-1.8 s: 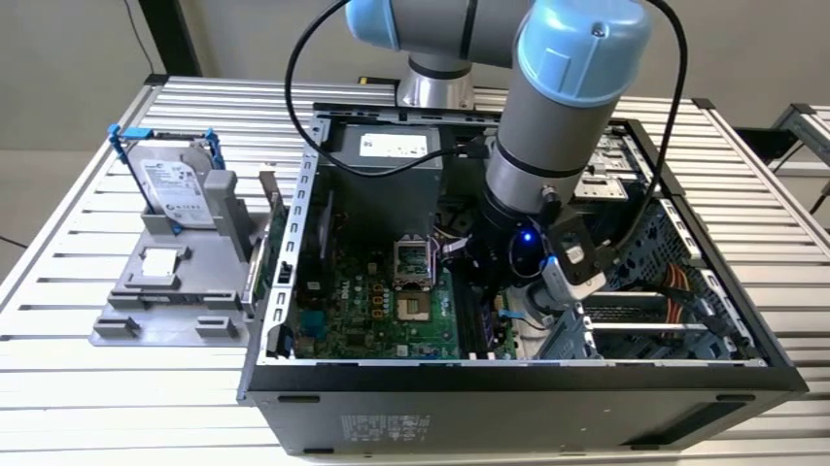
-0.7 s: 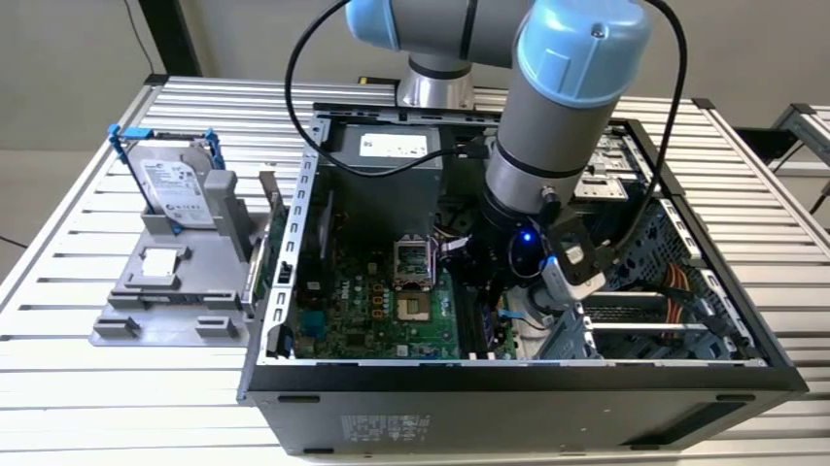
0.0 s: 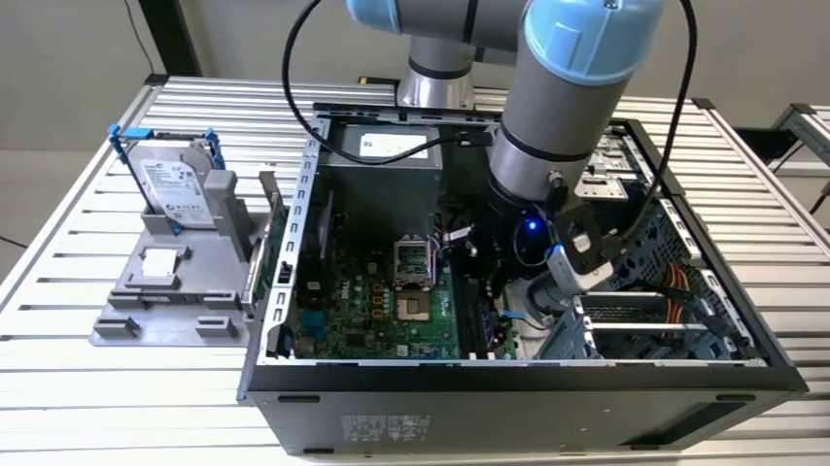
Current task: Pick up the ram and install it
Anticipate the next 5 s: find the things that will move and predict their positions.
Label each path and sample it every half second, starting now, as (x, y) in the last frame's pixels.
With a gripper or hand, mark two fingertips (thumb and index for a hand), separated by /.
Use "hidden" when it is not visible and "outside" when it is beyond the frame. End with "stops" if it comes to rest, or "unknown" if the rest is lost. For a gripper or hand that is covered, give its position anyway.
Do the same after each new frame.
gripper: (525, 287)/(452, 286) (528, 280)/(454, 279) (530, 277)/(455, 275) (490, 283)/(490, 283) stops

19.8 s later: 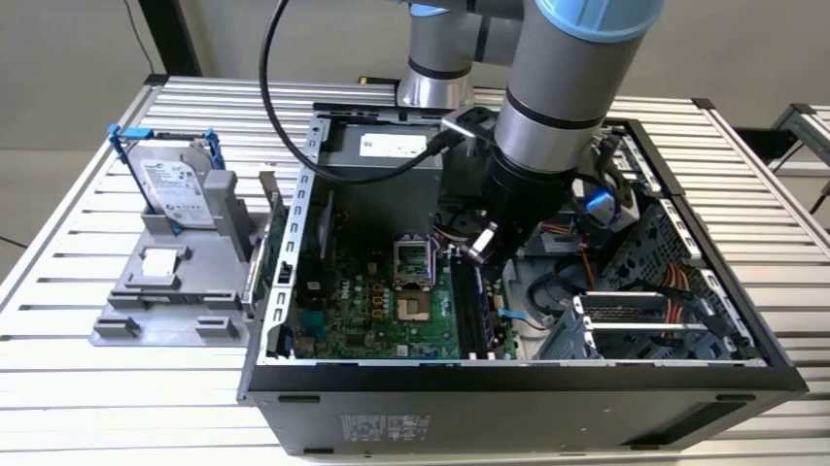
human hand: outside outside outside (96, 31)/(105, 40) (136, 33)/(144, 41) (202, 36)/(209, 43) (279, 56)/(286, 65) (326, 69)/(333, 78) (328, 70)/(335, 79) (381, 31)/(387, 41) outside

